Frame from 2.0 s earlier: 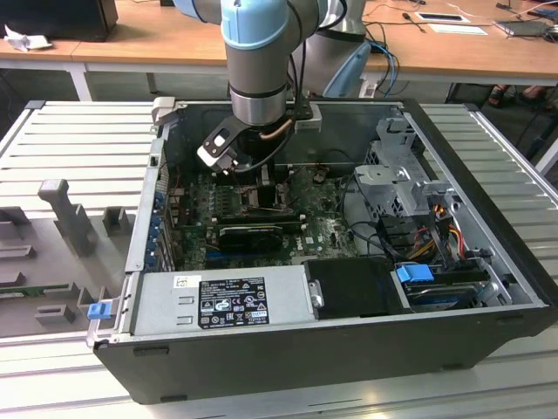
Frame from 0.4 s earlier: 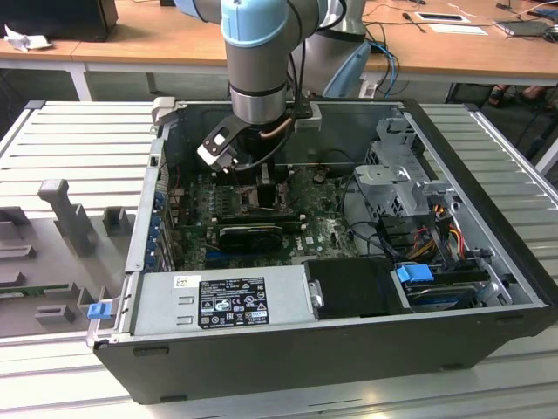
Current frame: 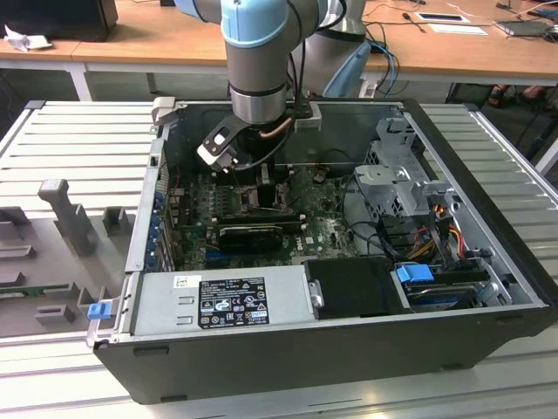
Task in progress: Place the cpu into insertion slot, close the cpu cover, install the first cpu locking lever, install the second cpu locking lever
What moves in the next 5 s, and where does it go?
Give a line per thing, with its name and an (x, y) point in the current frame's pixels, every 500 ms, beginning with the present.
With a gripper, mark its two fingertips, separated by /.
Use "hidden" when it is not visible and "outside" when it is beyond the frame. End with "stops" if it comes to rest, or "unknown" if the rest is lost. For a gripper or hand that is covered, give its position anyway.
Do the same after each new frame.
gripper: (269, 211)/(267, 191) (269, 207)/(267, 187) (269, 204)/(267, 188) (268, 197)/(268, 194) (268, 194)/(268, 194) (269, 192)/(269, 191) (270, 191)/(270, 191) (271, 189)/(271, 189) (271, 186)/(271, 186) (274, 185)/(274, 185) (274, 181)/(274, 180)

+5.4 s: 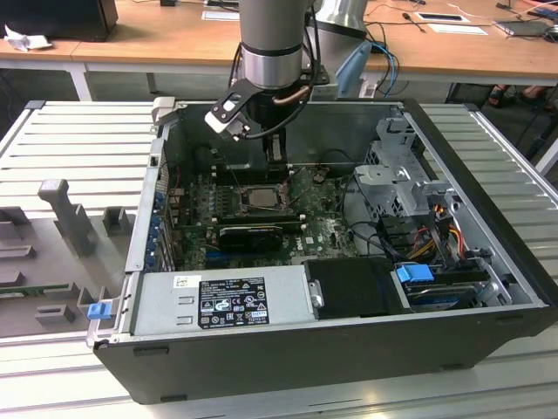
gripper: (276, 180)/(276, 180) (277, 178)/(277, 177) (278, 177)/(278, 177) (279, 177)/(279, 177) (280, 177)/(280, 176) (284, 175)/(284, 175) (285, 173)/(285, 172) (290, 171)/(290, 171) (296, 171)/(296, 171) (305, 171)/(305, 171) (311, 171)/(311, 171)

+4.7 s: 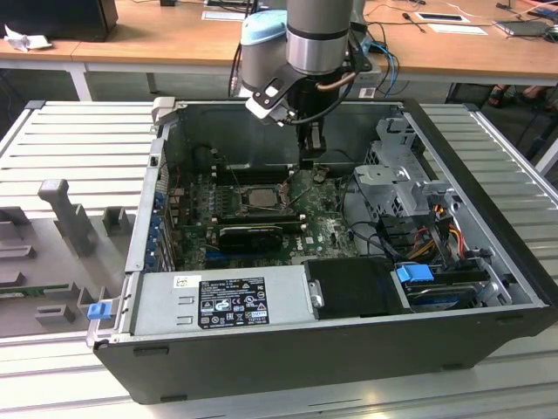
metal CPU socket cover: (295, 186) (295, 186) (295, 186) (294, 186) (290, 185) (288, 184) (286, 184) (281, 183) (268, 193) (263, 197) (263, 197)
gripper: (308, 171)/(308, 171) (312, 171)/(312, 171) (316, 174)/(316, 173) (320, 180)/(320, 179) (311, 180)/(311, 180) (308, 181)/(308, 180) (304, 181)/(304, 180) (295, 181)/(295, 181) (286, 181)/(286, 181) (279, 182)/(278, 181) (274, 185)/(274, 185)

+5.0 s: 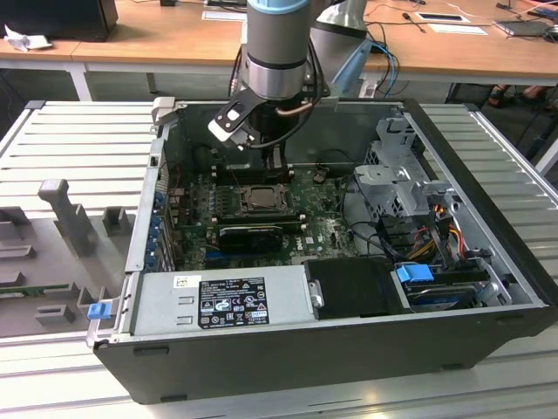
gripper: (274, 185)/(274, 185) (269, 186)/(269, 186) (266, 186)/(266, 186) (265, 186)/(265, 186) (264, 185)/(264, 185) (265, 180)/(265, 180) (265, 172)/(265, 172) stops

